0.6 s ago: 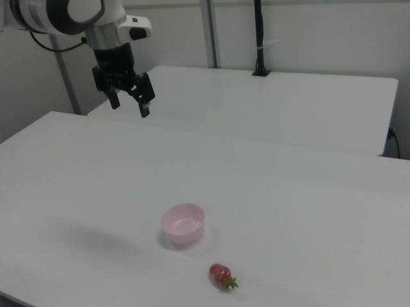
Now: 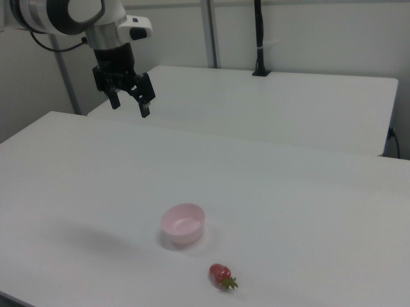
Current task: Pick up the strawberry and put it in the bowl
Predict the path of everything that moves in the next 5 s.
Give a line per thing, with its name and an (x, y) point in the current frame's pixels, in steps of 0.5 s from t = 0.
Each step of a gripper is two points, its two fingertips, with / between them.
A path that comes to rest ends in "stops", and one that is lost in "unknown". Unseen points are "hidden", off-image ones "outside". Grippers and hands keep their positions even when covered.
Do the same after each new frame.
red strawberry: (222, 276) (222, 276) (222, 276) (222, 276) (222, 276) (222, 277) (224, 280) (222, 284) (220, 287) stops
gripper: (144, 115)/(117, 108) (144, 115)/(117, 108) (172, 125)/(139, 123) (220, 195)/(187, 191) (240, 239)/(203, 244) (241, 257)/(206, 265) (233, 263)/(210, 269) (226, 267)/(216, 270) (234, 271)/(214, 274) (237, 276)/(202, 266) (231, 281)/(203, 273)

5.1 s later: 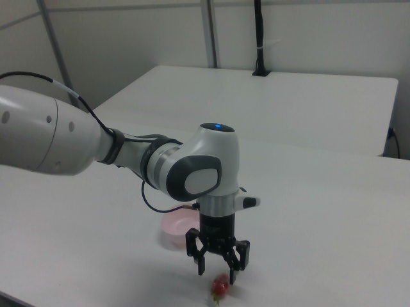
red strawberry: (220, 287) (217, 279) (214, 270) (203, 249) (182, 210) (183, 216) (184, 223) (184, 228) stops
gripper: (231, 281)/(203, 273) (226, 288)/(206, 283) (224, 287)/(209, 284) (210, 235)/(196, 230) (190, 210)/(177, 206) (201, 215)/(173, 205) (192, 188)/(162, 177) (143, 134)/(116, 122) (141, 117)/(113, 108) (150, 118)/(120, 110) (150, 122)/(121, 114)

